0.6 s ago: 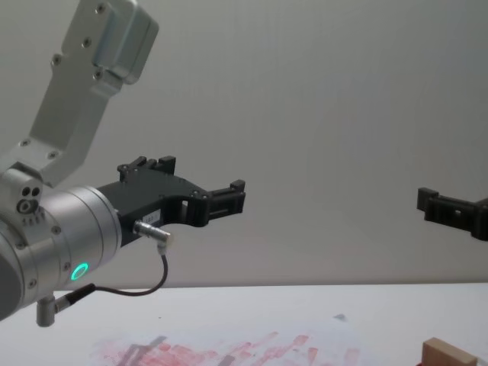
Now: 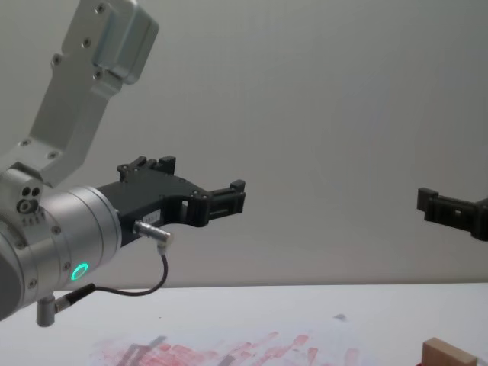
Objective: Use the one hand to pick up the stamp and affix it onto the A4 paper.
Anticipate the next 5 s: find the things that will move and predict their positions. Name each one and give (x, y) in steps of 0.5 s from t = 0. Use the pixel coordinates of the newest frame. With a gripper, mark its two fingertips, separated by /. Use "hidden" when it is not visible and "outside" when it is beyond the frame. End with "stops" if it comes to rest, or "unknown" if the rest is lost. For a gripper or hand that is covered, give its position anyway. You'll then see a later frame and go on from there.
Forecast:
wooden block stamp: (448, 360) (448, 360) (448, 360) (448, 360) (448, 360) (448, 360) (448, 360) (448, 360) (448, 355) (430, 319) (376, 274)
robot's right gripper: (424, 188)/outside (424, 188)/outside (453, 209)/outside (475, 272)/outside (452, 327)/outside (441, 352)/outside (427, 348)/(480, 328) (435, 341)/(461, 331) (441, 339)/(454, 333) (428, 294)/(441, 288) (364, 237)/(377, 232)

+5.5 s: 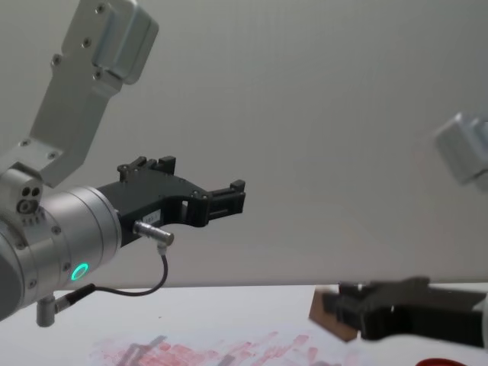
wooden block stamp: (336, 315) (324, 364) (321, 360) (318, 354) (368, 339) (417, 325) (467, 310) (463, 330) (455, 344) (453, 360) (454, 356)
robot's right gripper: (328, 291)/(340, 285) (315, 345)/(327, 337) (310, 358)/(322, 350) (308, 329)/(320, 322) (330, 243)/(343, 236) (415, 241)/(429, 236) (459, 288)/(473, 283) (458, 311)/(472, 306) (444, 322)/(457, 316) (429, 328)/(458, 316) (415, 335)/(470, 312)

